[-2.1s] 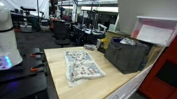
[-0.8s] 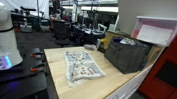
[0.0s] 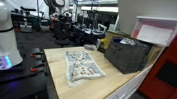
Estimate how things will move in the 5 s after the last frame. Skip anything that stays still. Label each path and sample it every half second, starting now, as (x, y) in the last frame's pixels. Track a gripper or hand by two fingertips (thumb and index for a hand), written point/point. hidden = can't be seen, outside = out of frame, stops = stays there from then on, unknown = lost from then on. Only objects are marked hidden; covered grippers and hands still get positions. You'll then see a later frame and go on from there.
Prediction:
gripper: (64, 33)/(62, 31) (63, 35)/(61, 33) (66, 37)/(64, 34) (71, 44)/(69, 41) (74, 45)/(72, 42) (74, 45)/(72, 43) (72, 49)/(70, 47) (66, 52)/(64, 49) (66, 53)/(64, 50) (66, 52)/(66, 52) (71, 50)/(71, 50)

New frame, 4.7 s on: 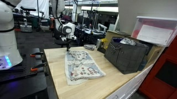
patterned cloth towel: (82, 67) (82, 67) (82, 68) (83, 69) (83, 69) (83, 69) (83, 70) (83, 70) (83, 70) (83, 71) (82, 72)
gripper: (68, 51)/(68, 50) (75, 51)/(75, 51) (82, 52)/(82, 52) (83, 53)/(83, 53) (83, 56)/(83, 56) (83, 54)/(83, 54) (81, 58)/(81, 58) (80, 59)/(80, 59) (80, 59)/(80, 59) (86, 63)/(86, 63) (82, 70)/(82, 71)

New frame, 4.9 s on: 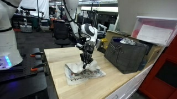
patterned cloth towel: (82, 72) (82, 72) (82, 73) (82, 74) (82, 74) (81, 75) (81, 75) (81, 75) (81, 75) (81, 74) (80, 69)
gripper: (85, 68)/(85, 68) (75, 76)/(75, 76) (68, 76)/(73, 79) (75, 68)/(85, 72) (81, 63)/(89, 65) (86, 62)/(91, 62) (87, 62)/(89, 61) (88, 66)/(86, 64) (88, 66)/(87, 65) (87, 64)/(86, 64) (82, 59)/(82, 59)

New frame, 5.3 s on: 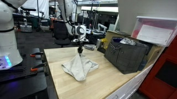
human hand: outside outside outside (18, 32)/(21, 34) (19, 36)/(23, 37) (19, 37)/(23, 39) (18, 38)/(22, 40) (17, 39)/(21, 41) (17, 40)/(21, 41) stops
gripper: (80, 57)/(80, 57) (76, 53)/(76, 53) (79, 49)/(78, 48) (83, 53)/(82, 52) (84, 56)/(86, 54) (85, 59)/(88, 57) (83, 60)/(85, 60) (84, 60)/(84, 60) (86, 62)/(88, 62) (88, 60)/(92, 60) (86, 60)/(90, 61)

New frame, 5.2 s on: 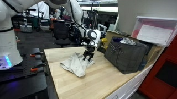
human hand: (16, 39)/(20, 40) outside outside (19, 35)/(23, 37) (20, 35)/(24, 37) (21, 36)/(26, 38) (22, 36)/(28, 38) outside outside outside outside
gripper: (84, 60)/(89, 61) (84, 61)/(87, 62) (85, 63)/(86, 63) (85, 61)/(85, 61) (90, 57)/(90, 57) (94, 56)/(95, 56) (95, 55)/(95, 55) (94, 56)/(98, 56) (91, 60)/(96, 62) (85, 64)/(91, 66) (76, 64)/(81, 64)

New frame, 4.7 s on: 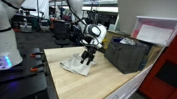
patterned cloth towel: (79, 64) (79, 64) (79, 64) (79, 64) (78, 65) (77, 66) (78, 65) (79, 64) (80, 63) (82, 61) (83, 60)
gripper: (82, 64)/(87, 65) (73, 66)/(78, 65) (69, 69)/(75, 66) (69, 70)/(75, 66) (68, 73)/(74, 69) (70, 73)/(72, 72) (72, 70)/(73, 70) (76, 64)/(77, 64) (81, 55)/(82, 55) (85, 52)/(85, 52) (86, 51)/(87, 51)

